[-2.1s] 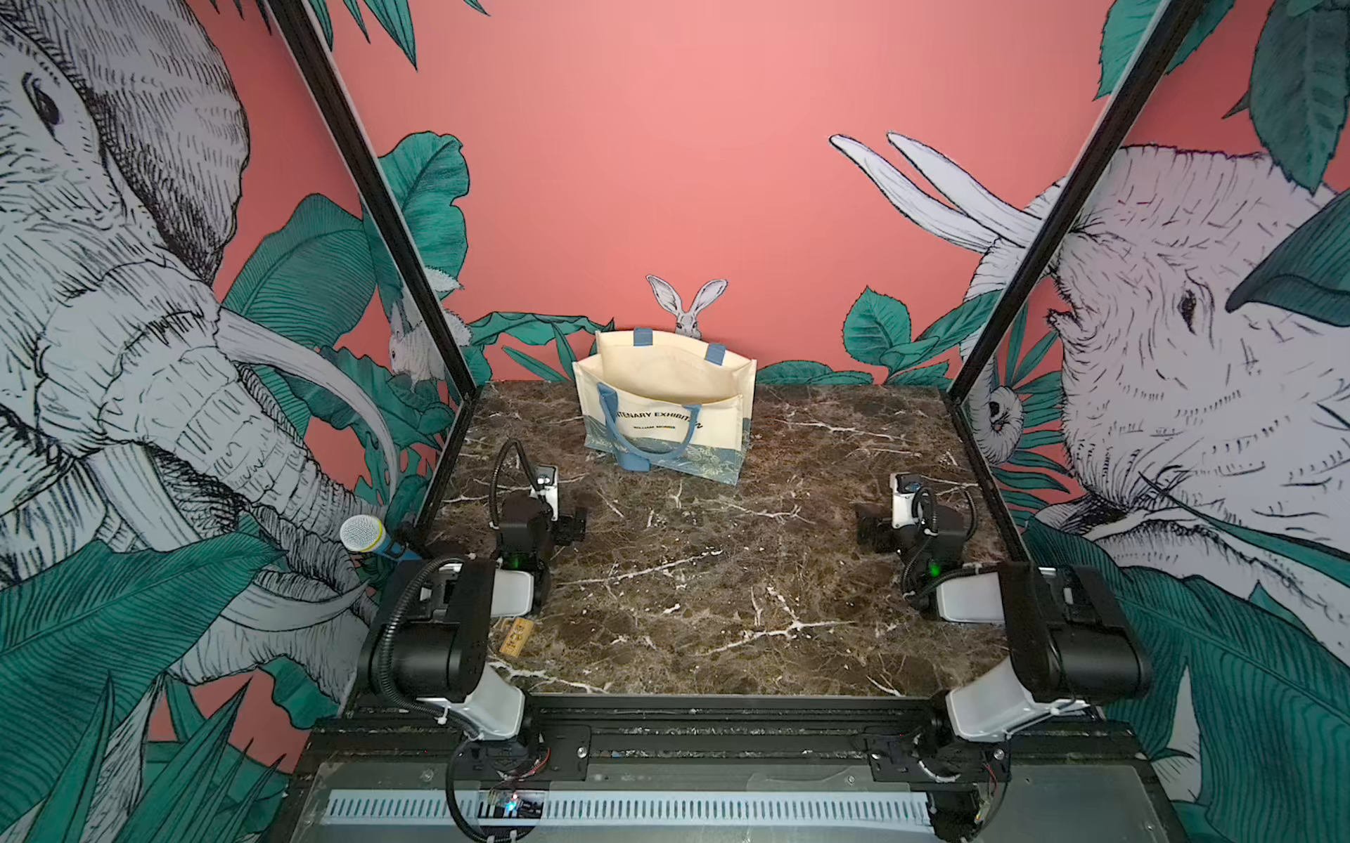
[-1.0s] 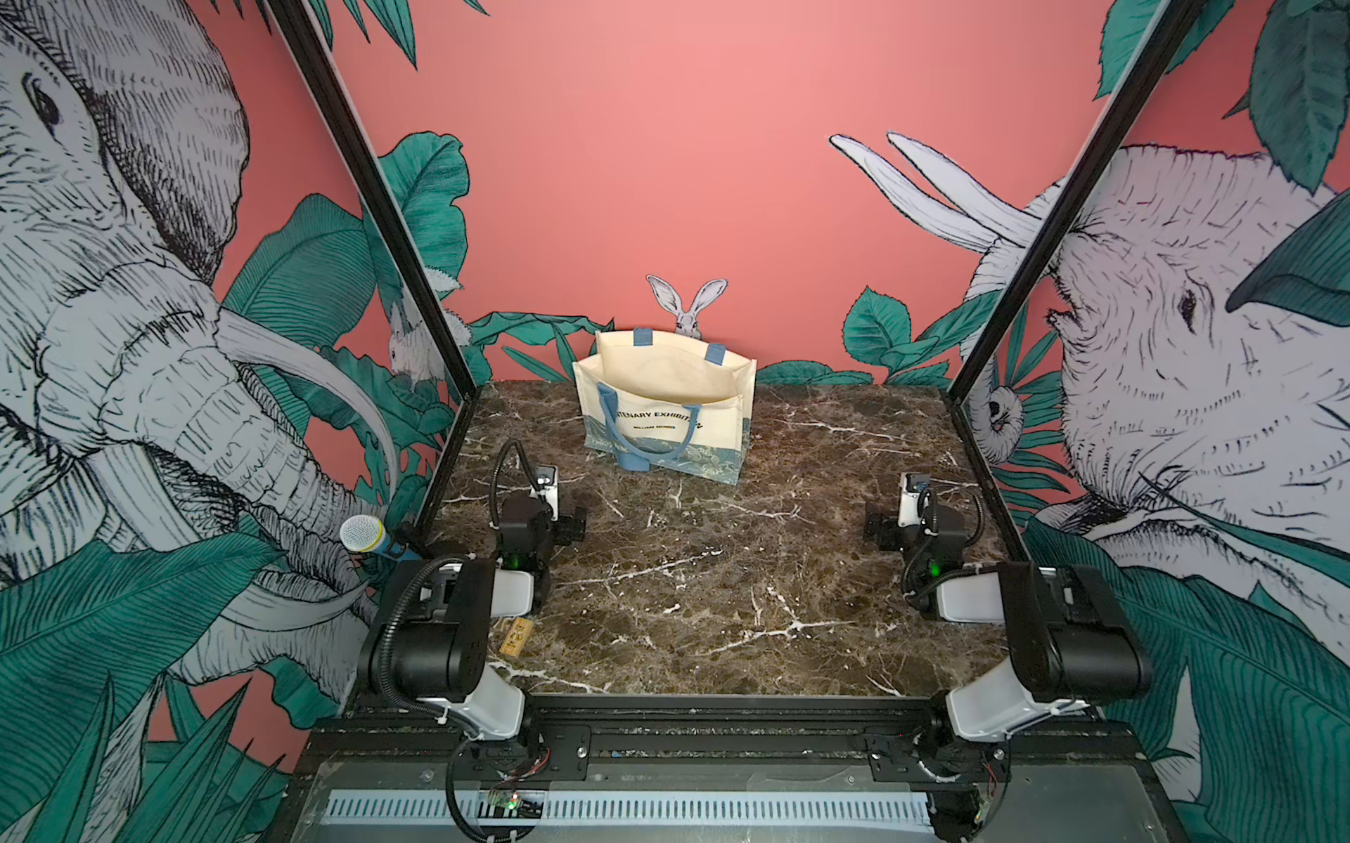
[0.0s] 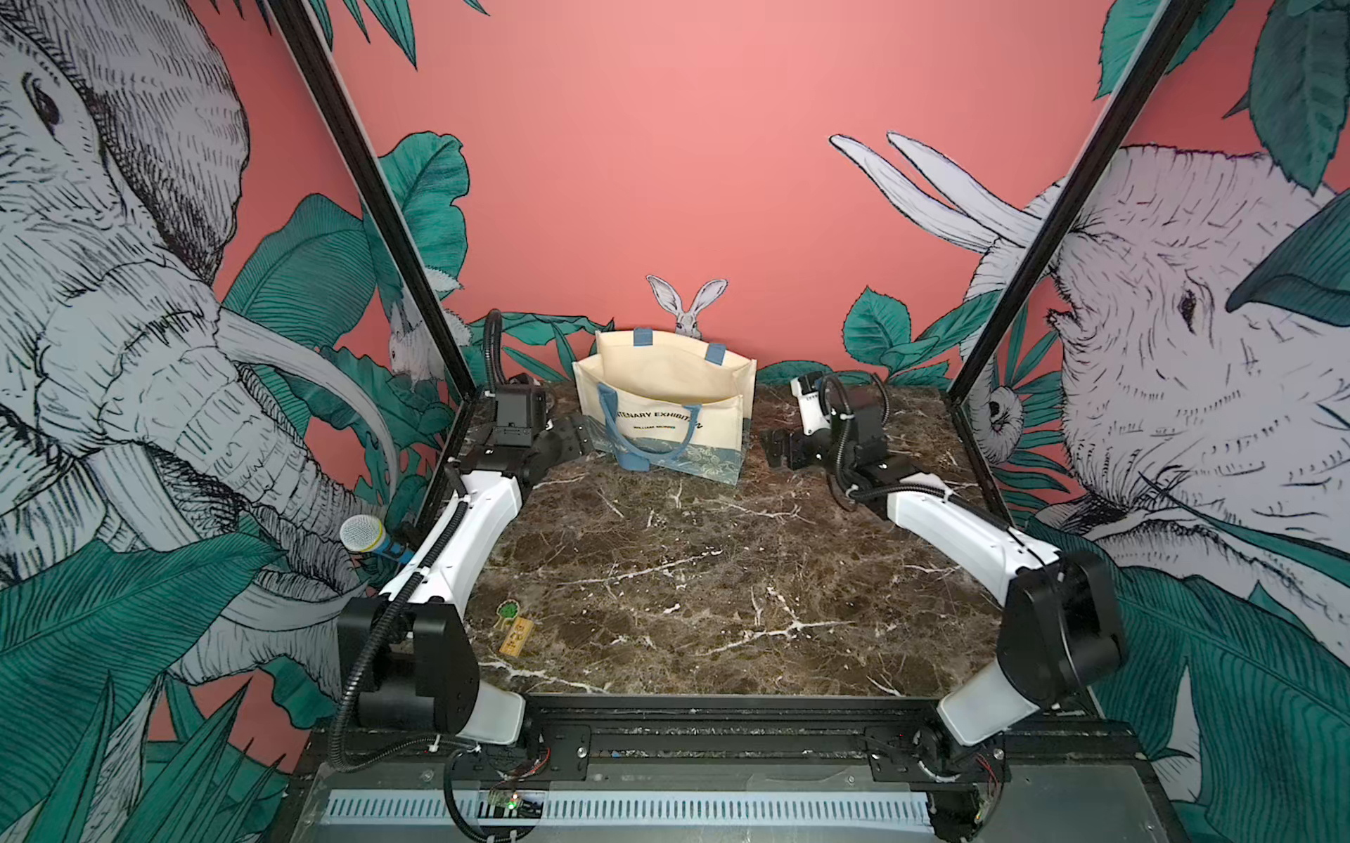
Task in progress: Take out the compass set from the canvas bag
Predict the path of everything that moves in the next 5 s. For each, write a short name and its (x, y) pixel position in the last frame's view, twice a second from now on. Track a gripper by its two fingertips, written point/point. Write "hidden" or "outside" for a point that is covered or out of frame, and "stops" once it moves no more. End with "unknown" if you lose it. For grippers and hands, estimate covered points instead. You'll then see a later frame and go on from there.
cream canvas bag with blue handles: (664, 405) (664, 405) (668, 406) (667, 414) (691, 453) (701, 482) (703, 502) (707, 508) (708, 509) (700, 499) (717, 525)
clear plastic compass case: hidden hidden hidden hidden hidden hidden (696, 533) (699, 536) (702, 537) hidden (669, 551)
clear plastic compass case: hidden hidden hidden hidden hidden hidden (709, 535) (711, 536) (712, 539) (686, 534) (683, 559)
left gripper: (582, 424)/(588, 447) (623, 380)/(629, 398) (628, 385)/(632, 402) (625, 404)/(628, 419) (637, 427)/(636, 439) (645, 442)/(643, 452) (652, 452)/(650, 463) (667, 463)/(663, 473) (657, 468)/(654, 480) (679, 452)/(672, 465) (687, 466)/(677, 477)
right gripper: (764, 436)/(768, 462) (748, 433)/(755, 458) (751, 442)/(759, 465) (770, 435)/(777, 462) (790, 420)/(798, 447) (775, 431)/(782, 452) (751, 450)/(757, 464) (752, 456)/(756, 471) (758, 464)/(762, 477) (775, 465)/(783, 478) (759, 456)/(777, 472)

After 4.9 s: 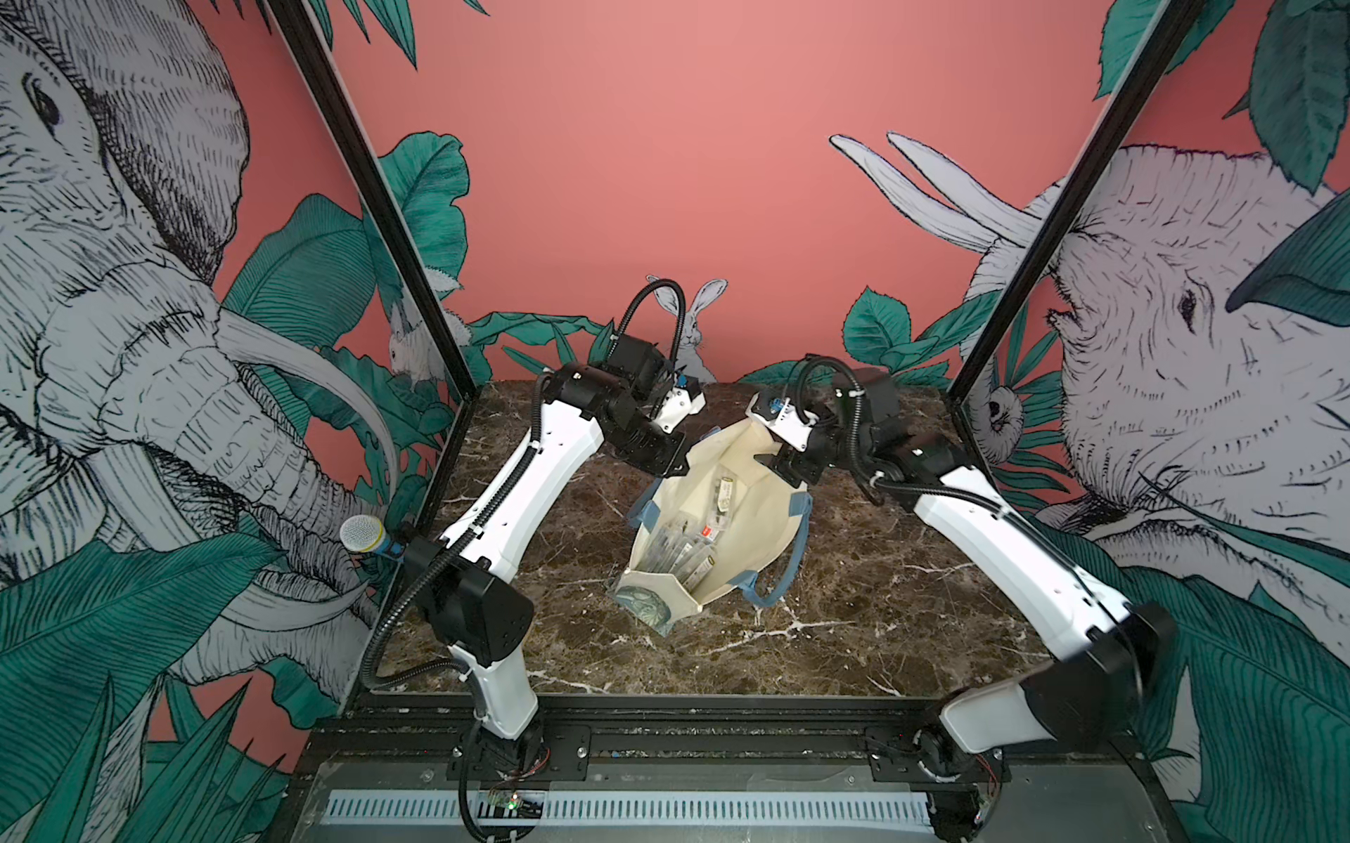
cream canvas bag with blue handles: (717, 523) (715, 537) (715, 544) (715, 546) (722, 541) (705, 536) (692, 533) (693, 544) stops
clear plastic compass case: (669, 550) (669, 556) (672, 558) (674, 557) (673, 547) (668, 532) (664, 522) (661, 532) stops
clear plastic compass case: (683, 558) (683, 565) (686, 569) (687, 567) (685, 558) (676, 544) (669, 533) hidden hidden hidden hidden
left gripper: (688, 466)/(677, 476) (686, 470)/(675, 481) (676, 496)/(663, 509) (680, 499)/(666, 513) (675, 484)/(663, 497) (682, 477)/(670, 490) (687, 473)/(674, 486) (684, 477)/(672, 489) (681, 482)/(668, 494) stops
right gripper: (759, 457)/(776, 472) (759, 449)/(780, 470) (773, 462)/(794, 486) (776, 465)/(795, 490) (781, 466)/(804, 491) (730, 534)/(742, 554) (683, 581)/(685, 598) (650, 548)/(652, 565) (637, 535)/(639, 553) stops

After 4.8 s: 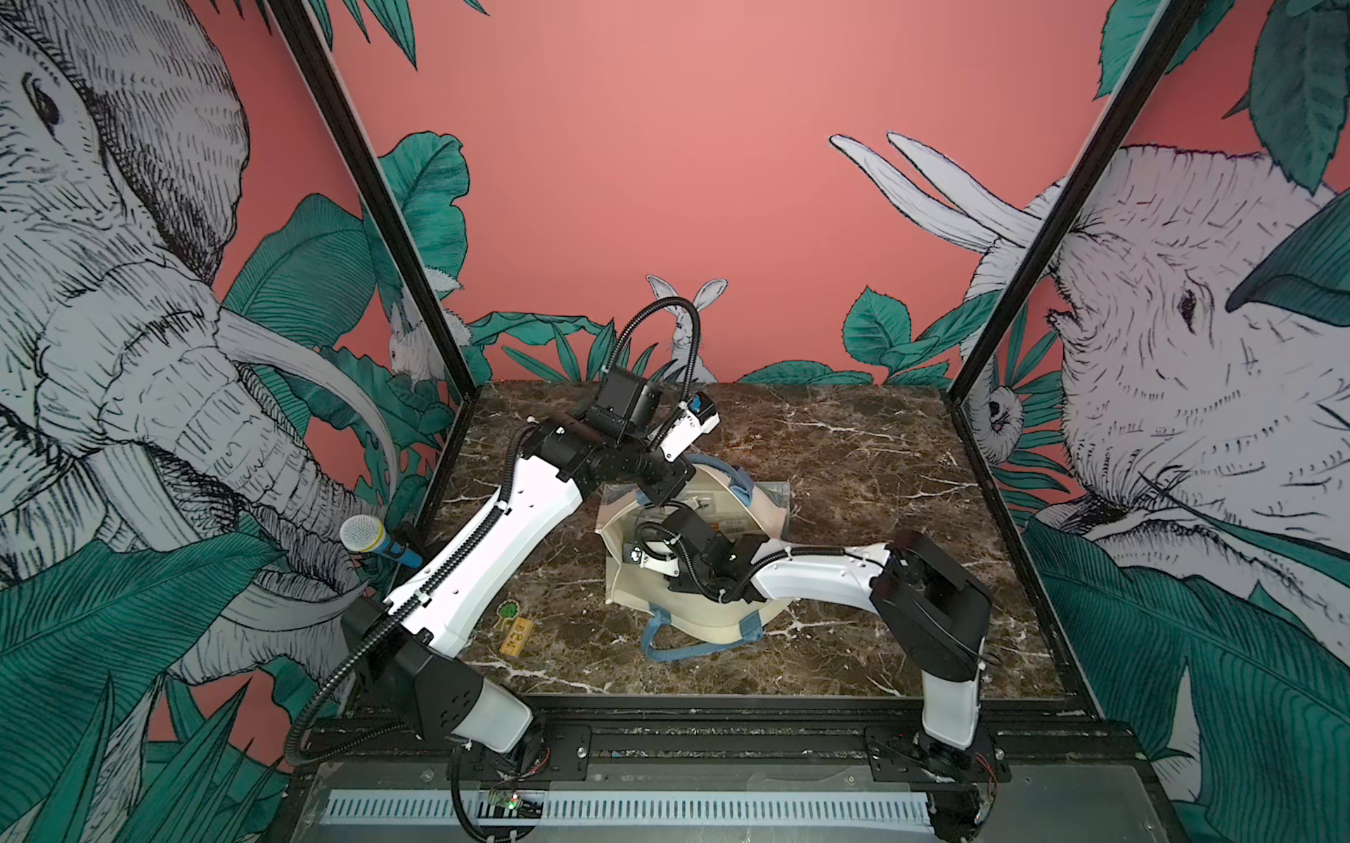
clear plastic compass case: (660, 537) (658, 533) (661, 532) (693, 519) (789, 456) (825, 431) (823, 445) (818, 453) stops
right gripper: (637, 535)/(639, 554) (649, 531)/(648, 548) (668, 530)/(665, 544) (713, 521)/(708, 533) (805, 465)/(797, 477) (828, 439)/(829, 454) stops

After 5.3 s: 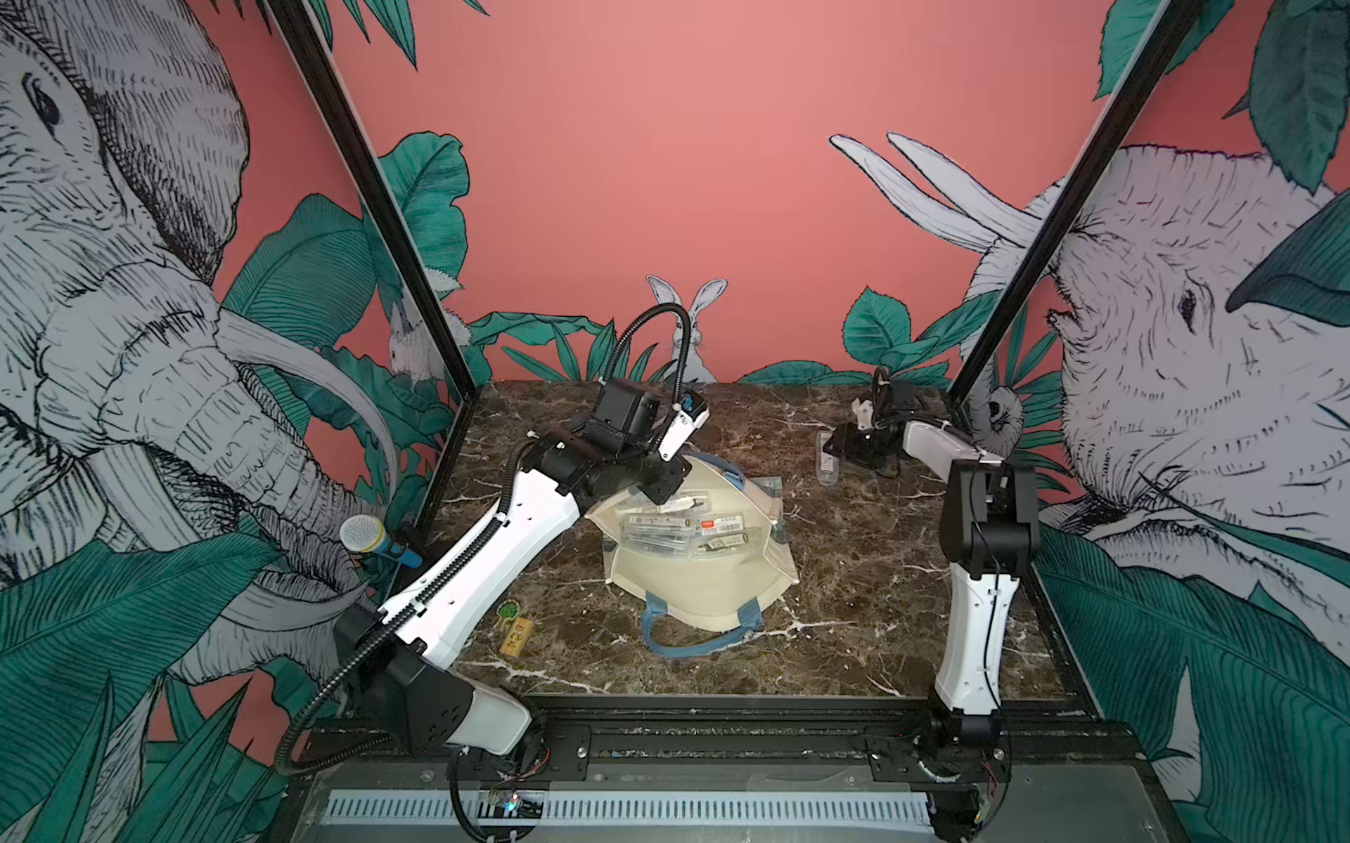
clear plastic compass case: (660, 531) (660, 531) (660, 531) (660, 531) (660, 531) (660, 532) (660, 534) (658, 536) (659, 541) (660, 550) (662, 560)
right gripper: (827, 436)/(827, 453) (825, 432)/(825, 449) (823, 430)/(825, 447) (838, 425)/(841, 445) (792, 494)/(795, 514) (716, 566)/(718, 586) (668, 566)/(670, 587) (671, 558)/(674, 577) (664, 560)/(667, 580) (660, 545)/(662, 564) (659, 535)/(661, 554)

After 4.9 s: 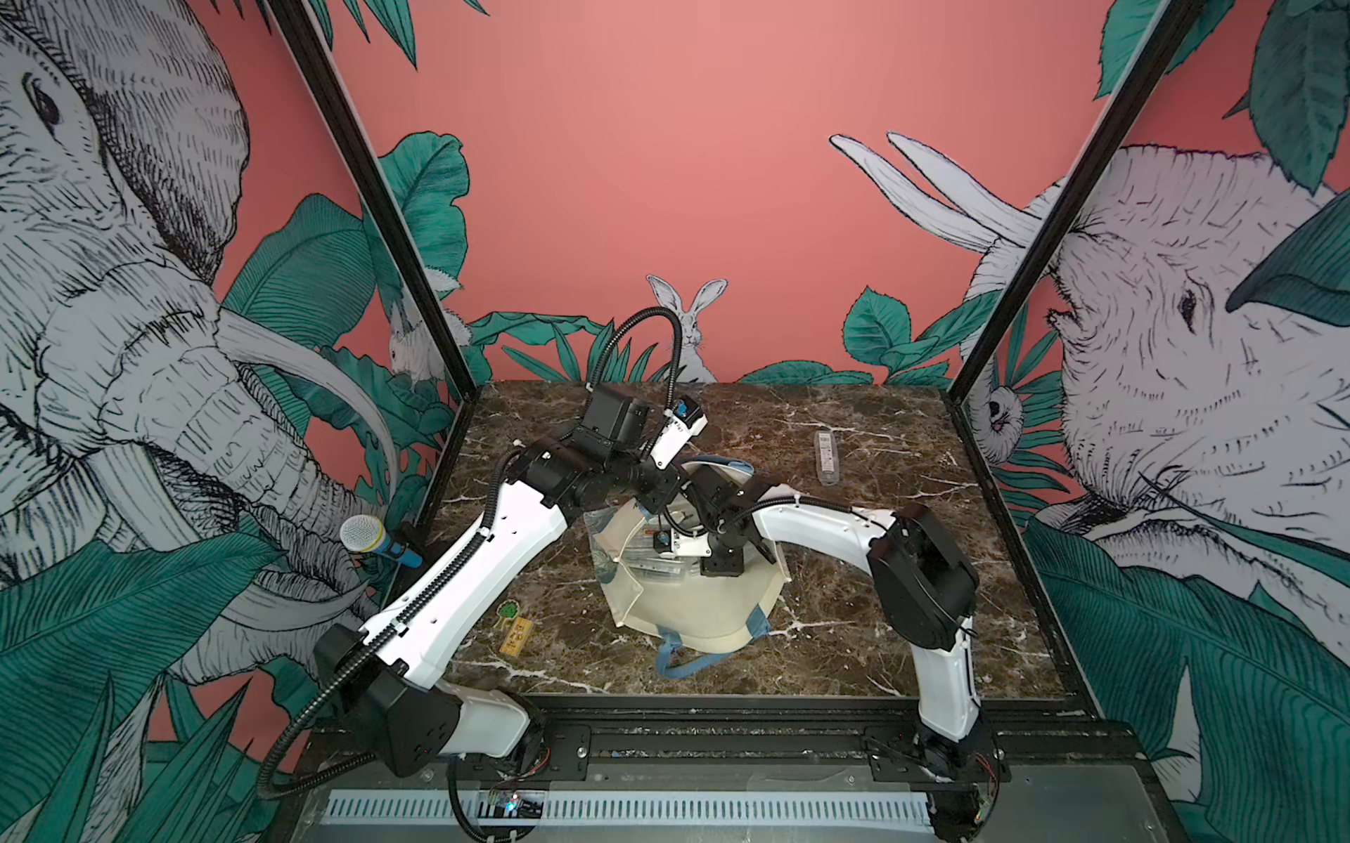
clear plastic compass case: (660, 558) (667, 565) (666, 558) (664, 553) (663, 551) (660, 548) (658, 550) (658, 552) (664, 554) (711, 540) (757, 438)
right gripper: (658, 535)/(660, 554) (662, 533)/(664, 552) (668, 544)/(670, 563) (670, 555)/(672, 574) (669, 553)/(671, 572) (667, 550)/(669, 567) (667, 552)/(667, 569) (671, 554)/(671, 571) (677, 550)/(677, 565) (705, 533)/(702, 548) (769, 445)/(761, 456)

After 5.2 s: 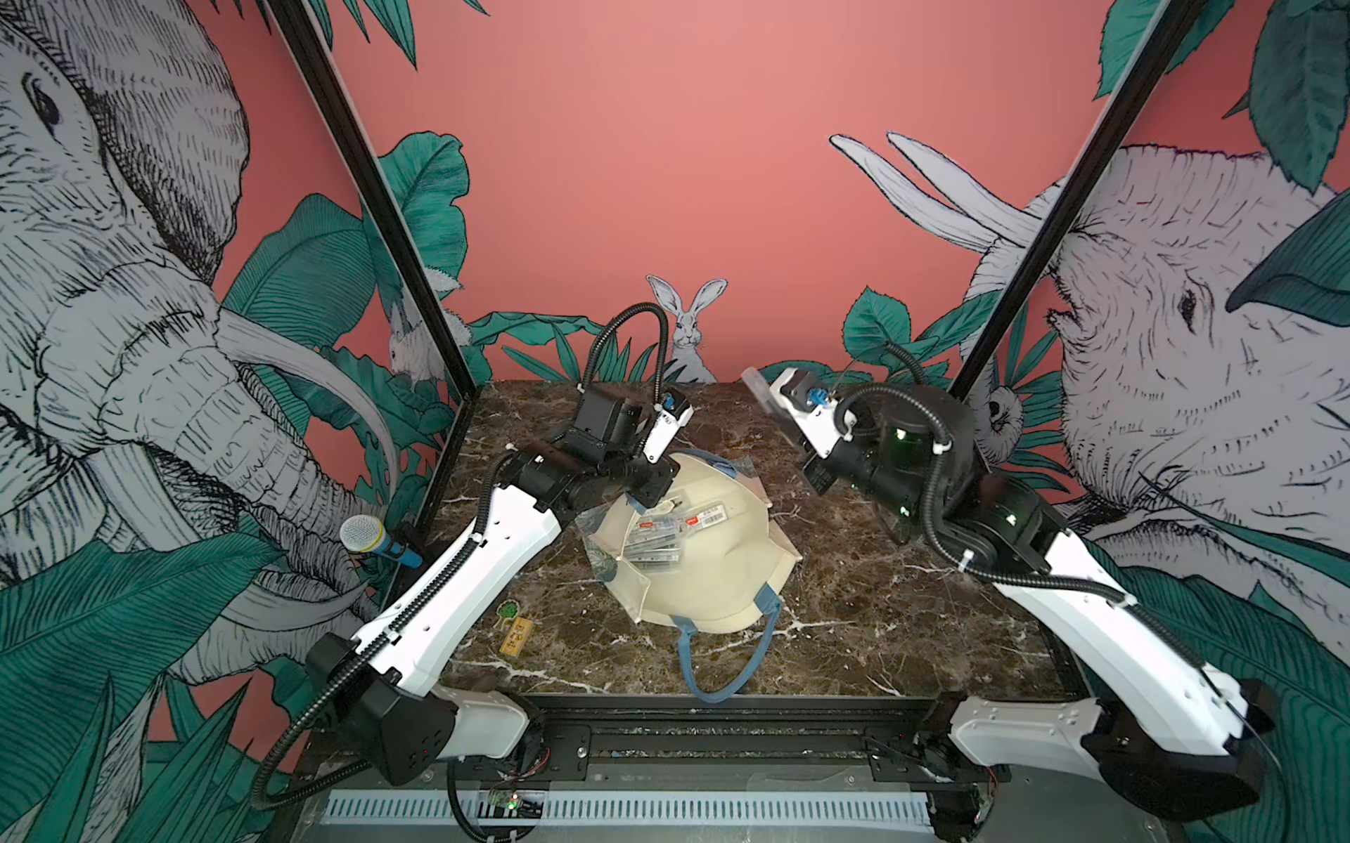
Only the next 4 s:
clear plastic compass case: (772, 405) (854, 443) (871, 464) stops
right gripper: (791, 415)/(780, 426) (850, 440)/(863, 447) (863, 453)/(877, 455) (853, 448)/(871, 451) (849, 440)/(870, 448) (863, 440)/(882, 448) (859, 450)/(880, 457) stops

